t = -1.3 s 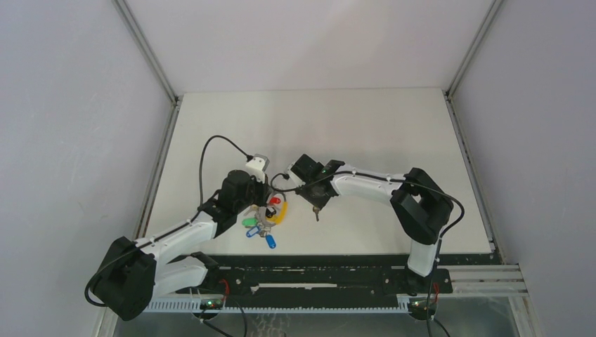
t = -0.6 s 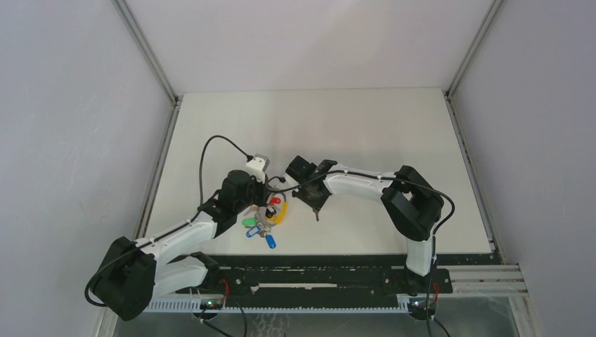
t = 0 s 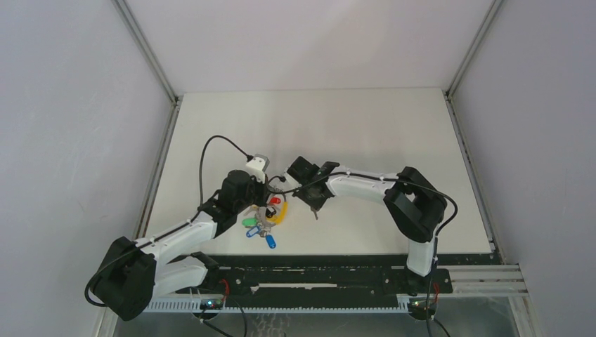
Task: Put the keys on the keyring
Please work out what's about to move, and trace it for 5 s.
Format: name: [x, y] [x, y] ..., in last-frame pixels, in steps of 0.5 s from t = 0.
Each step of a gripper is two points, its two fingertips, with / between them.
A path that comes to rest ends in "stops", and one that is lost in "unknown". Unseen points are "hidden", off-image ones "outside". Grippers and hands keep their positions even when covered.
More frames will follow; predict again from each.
robot's right gripper: [316, 205]/[316, 205] [316, 207]/[316, 206] [313, 201]/[313, 200] [314, 195]/[315, 194] [305, 204]/[306, 203] [304, 201]/[304, 201] [319, 204]/[319, 203] [333, 226]/[334, 225] [320, 207]/[320, 207] [315, 205]/[319, 201] [312, 195]/[317, 190]

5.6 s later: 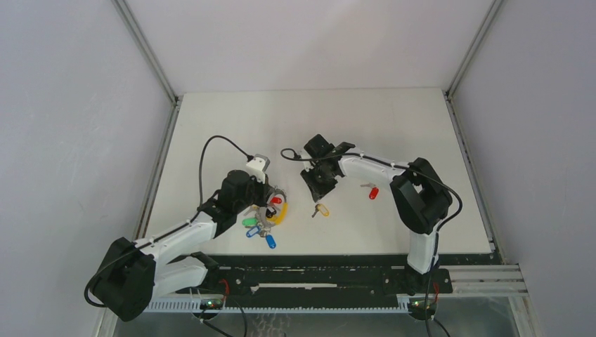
large keyring with coloured tagged keys: [269, 214] [269, 214] [269, 214] [269, 214] [270, 214] [275, 218] [280, 222] [282, 222] stops
robot's left gripper: [273, 189]/[273, 189] [273, 189]/[273, 189] [273, 189]/[273, 189] [273, 189]/[273, 189] [275, 189]/[275, 189] [290, 200]/[290, 200] [299, 209]/[299, 209] [302, 211]/[302, 211] stops
robot's right gripper: [316, 200]/[319, 197] [317, 203]/[319, 202] [318, 204]/[320, 203] [319, 205]/[319, 204] [323, 205]/[324, 205] [326, 203]/[326, 202] [316, 203]/[316, 202] [311, 207]/[311, 207] stops

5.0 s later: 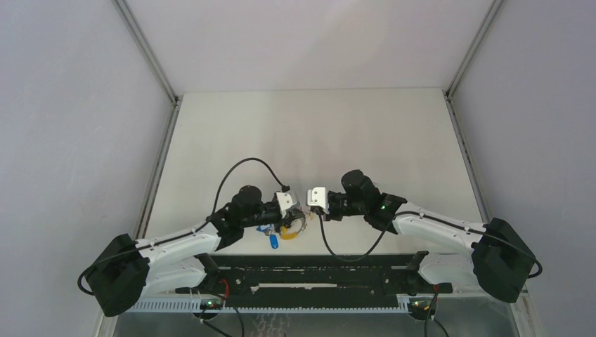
robot's right gripper: [311, 211]/[311, 211] [311, 215]/[311, 215] [312, 217]/[312, 216] [311, 219]/[311, 219] stops

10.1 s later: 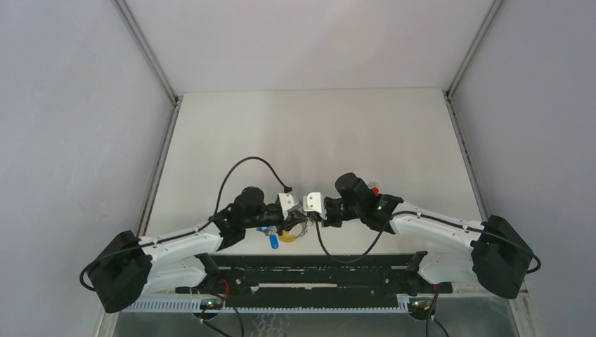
large keyring with coloured tagged keys: [287, 225] [286, 223] [286, 221] [286, 219] [292, 223] [294, 224] [295, 224] [296, 225] [298, 224] [301, 223] [304, 222]
robot's left gripper: [308, 219]/[308, 219] [308, 216]/[308, 216] [306, 214]/[306, 214] [302, 208]/[302, 208] [300, 205]/[300, 205] [301, 205]/[301, 205] [302, 206]/[302, 206] [301, 208]/[301, 208] [296, 207]/[299, 212] [297, 196]/[300, 203] [305, 199]/[307, 205]
robot's right gripper: [310, 221]/[310, 220] [310, 219]/[310, 219] [307, 221]/[307, 221] [306, 218]/[306, 216] [310, 206]/[310, 204] [305, 206]/[304, 202] [303, 208]/[303, 206] [303, 209]/[302, 208] [309, 202]/[309, 201] [314, 204]/[314, 203] [313, 205]/[312, 205]

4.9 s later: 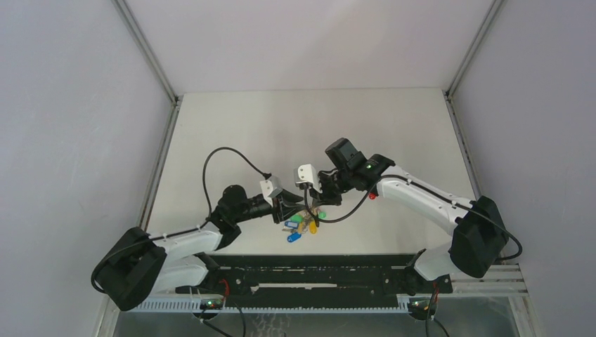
robot's left gripper: [304, 199]/[306, 205] [309, 202]/[309, 204] [310, 205]/[310, 205] [310, 207]/[310, 207] [311, 209]/[311, 209] [308, 201]/[308, 201] [311, 201]/[311, 201] [309, 200]/[309, 200] [307, 202]/[307, 202] [306, 200]/[306, 200] [306, 193]/[306, 193]
robot's right gripper: [313, 205]/[313, 205] [312, 205]/[312, 204] [311, 205]/[311, 205] [311, 206]/[311, 205] [309, 208]/[309, 207] [316, 201]/[316, 196] [314, 194]/[316, 189] [309, 200]/[312, 195] [309, 200]/[310, 198] [310, 202]/[310, 202] [314, 205]/[315, 203]

